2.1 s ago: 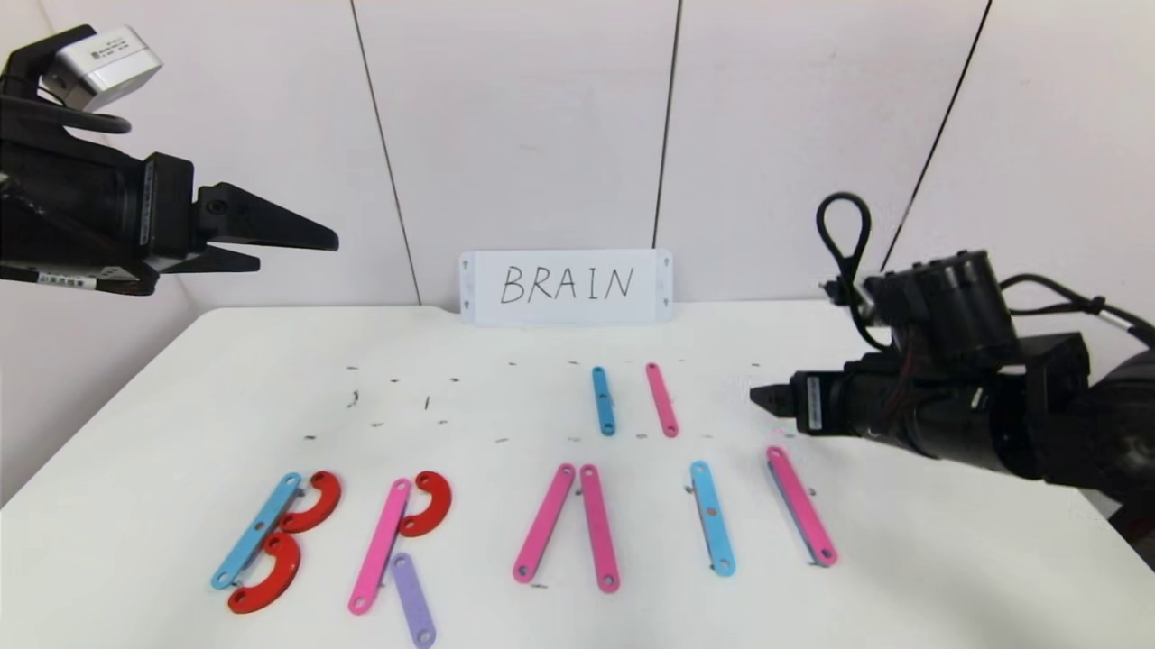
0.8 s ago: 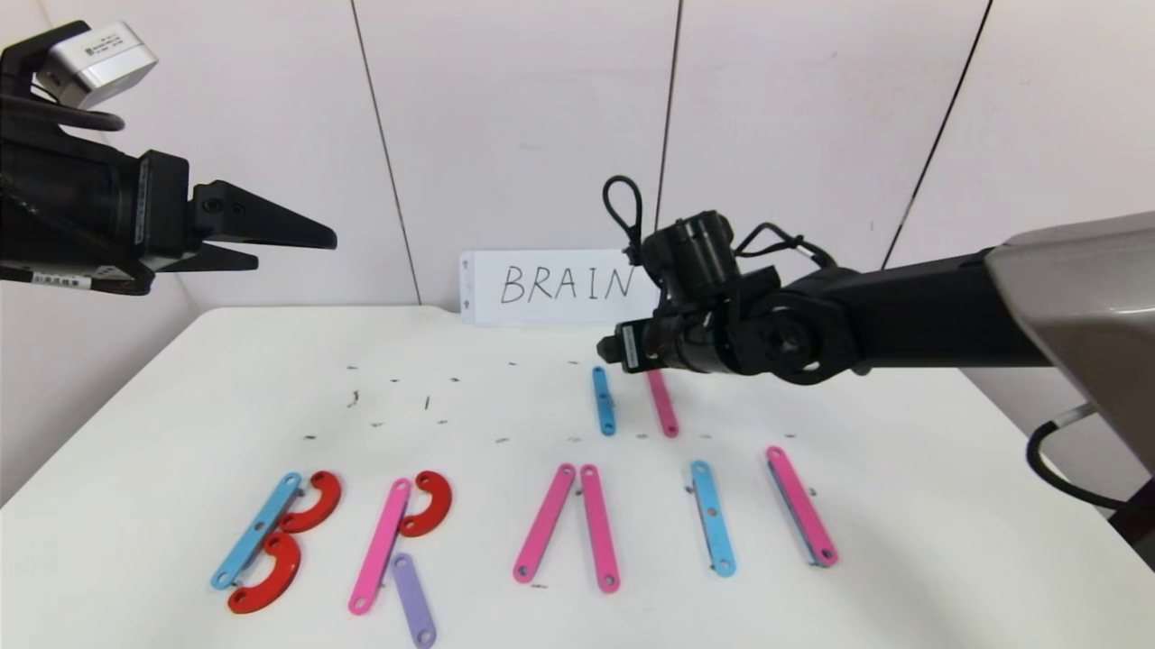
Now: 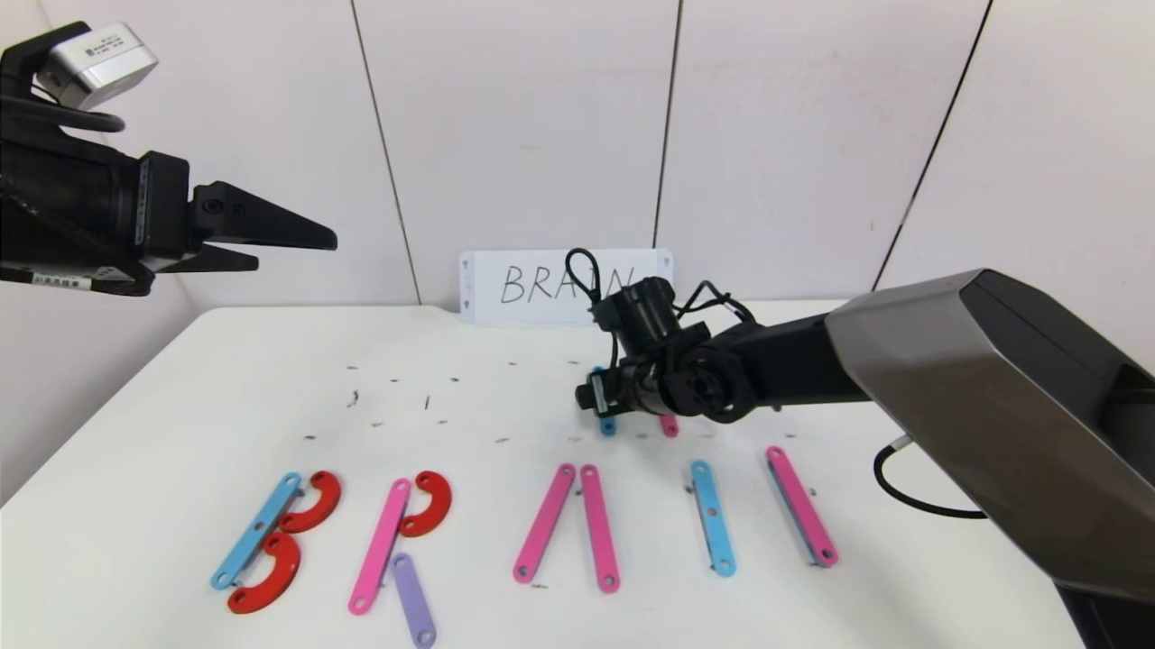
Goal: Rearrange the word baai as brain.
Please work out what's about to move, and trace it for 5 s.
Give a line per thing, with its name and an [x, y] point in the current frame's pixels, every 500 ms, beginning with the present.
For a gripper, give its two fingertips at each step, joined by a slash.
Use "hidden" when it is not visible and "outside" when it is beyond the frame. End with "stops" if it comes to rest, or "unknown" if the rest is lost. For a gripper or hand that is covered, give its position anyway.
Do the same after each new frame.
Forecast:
blue plastic strip: [603, 400] [603, 400] [604, 399] [606, 398] [614, 381] [657, 349] [734, 316] [803, 361] [849, 441] [852, 473] [853, 493]
robot's right gripper: [586, 391]/[652, 377] [583, 400]/[648, 385] [596, 400]/[632, 392] [608, 399]/[616, 397] [609, 393]/[618, 391] [641, 322]/[651, 321] [730, 282]/[740, 280] [813, 348]/[822, 344] [851, 458]/[857, 451] [853, 489]/[859, 483] [854, 489]/[859, 483]

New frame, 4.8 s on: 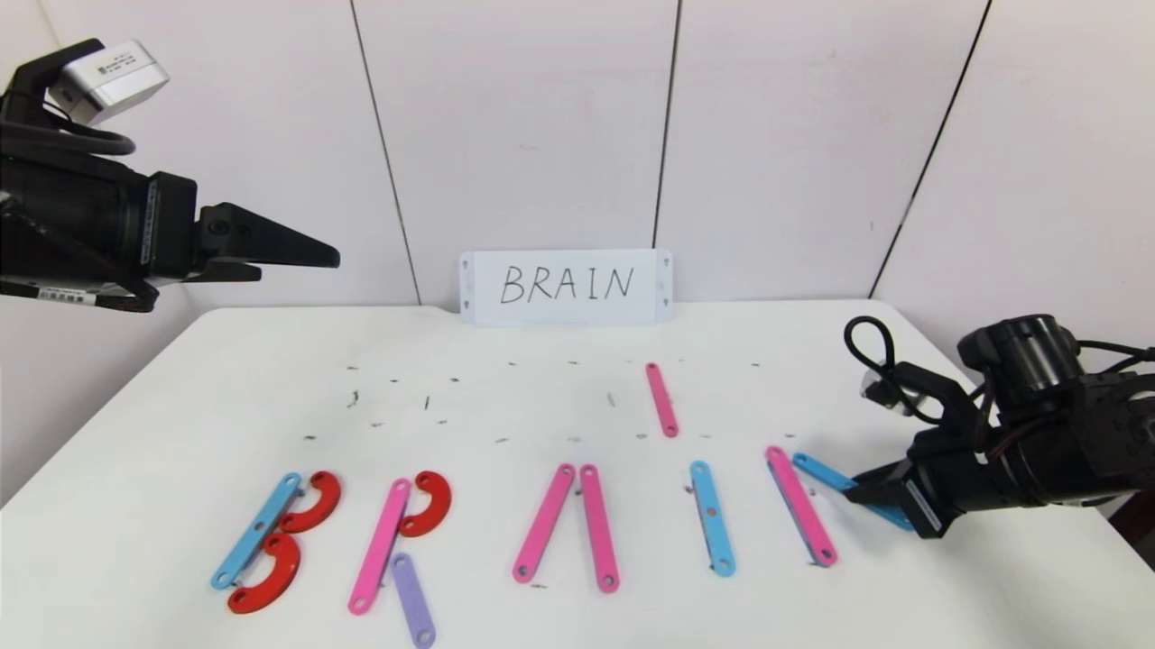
robot's right gripper: [853, 489]/[859, 483] [855, 489]/[861, 484] [852, 493]/[858, 487] [847, 496]/[853, 490] [845, 499]/[855, 487] [833, 512]/[869, 471] [834, 493]/[877, 447] [815, 357]/[874, 331] [720, 301]/[794, 291] [658, 339]/[731, 336] [642, 371]/[712, 369]

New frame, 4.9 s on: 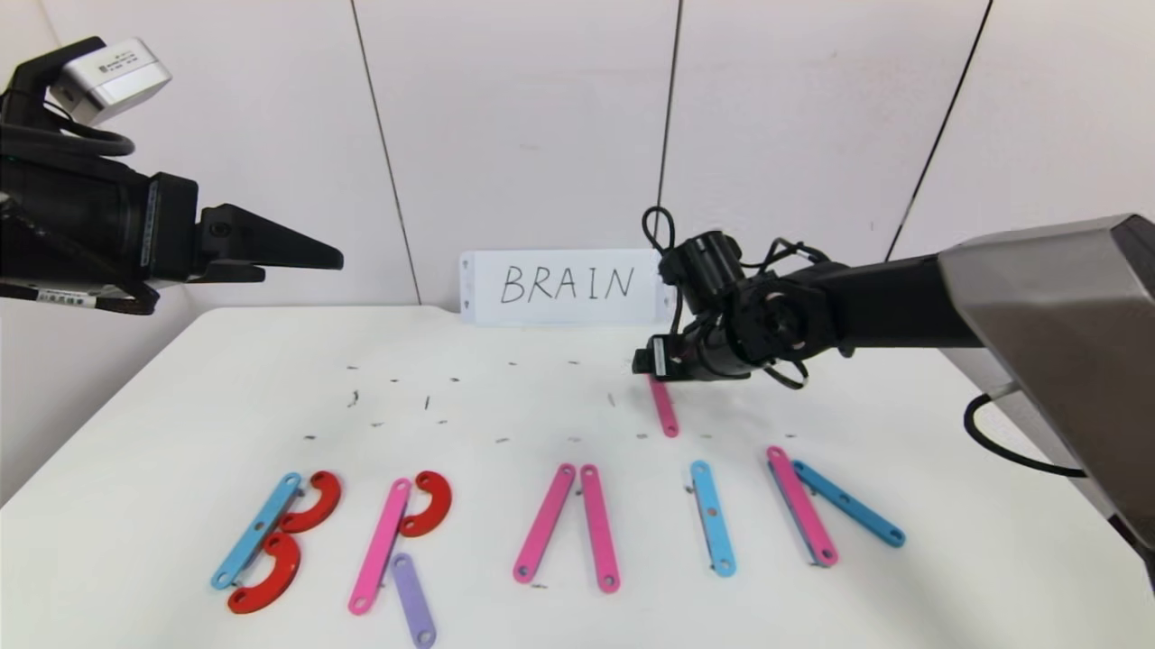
pink plastic strip: [662, 398] [662, 398] [662, 398] [664, 398] [671, 383] [711, 366] [786, 363] [856, 364] [873, 421] [888, 475] [890, 485]
robot's right gripper: [643, 365]/[714, 363] [638, 388]/[707, 384] [644, 393]/[695, 389] [665, 392]/[674, 392] [666, 388]/[675, 387] [697, 329]/[707, 329] [788, 295]/[799, 295] [856, 359]/[867, 358] [875, 434]/[886, 433] [882, 463]/[893, 463] [888, 479]/[899, 478]

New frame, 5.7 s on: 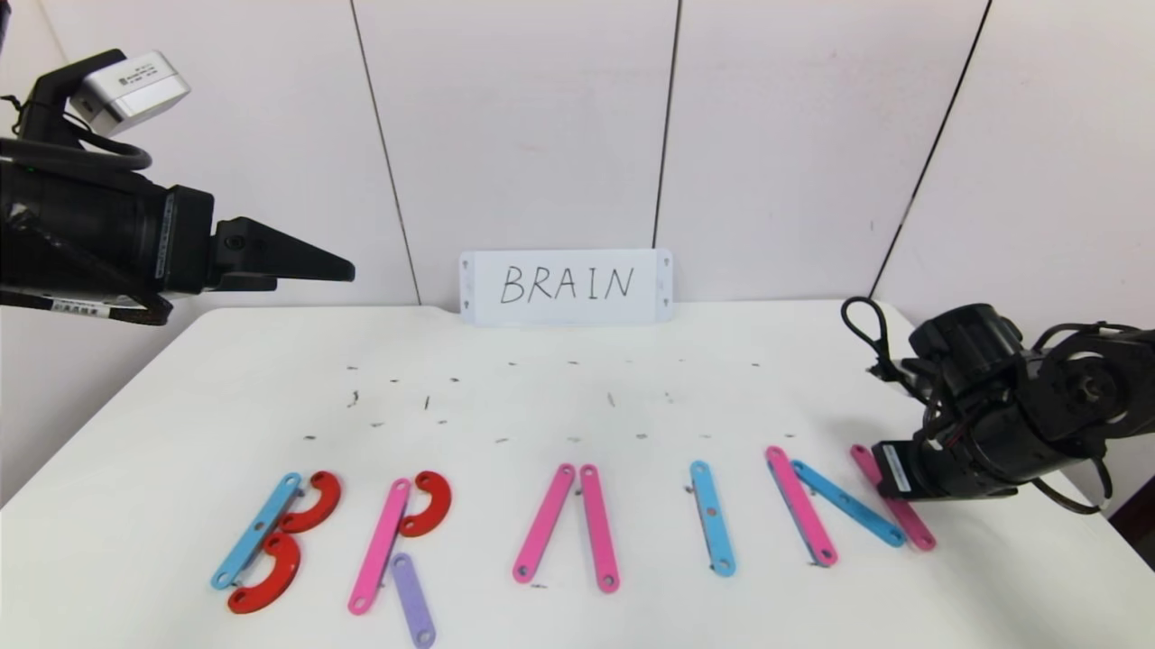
robot's left gripper: [270, 284]/[342, 269] [271, 284]/[342, 269] [270, 283]/[341, 268] [270, 283]/[342, 268] [266, 280]/[338, 265] [260, 283]/[333, 270] [201, 309]/[276, 302] outside/[71, 426] outside outside outside
robot's right gripper: [888, 486]/[899, 486] [884, 490]/[901, 489] [855, 484]/[929, 481] [846, 461]/[930, 458] [852, 390]/[938, 390] [904, 317]/[1003, 319] [1030, 290]/[1148, 296] outside outside outside outside

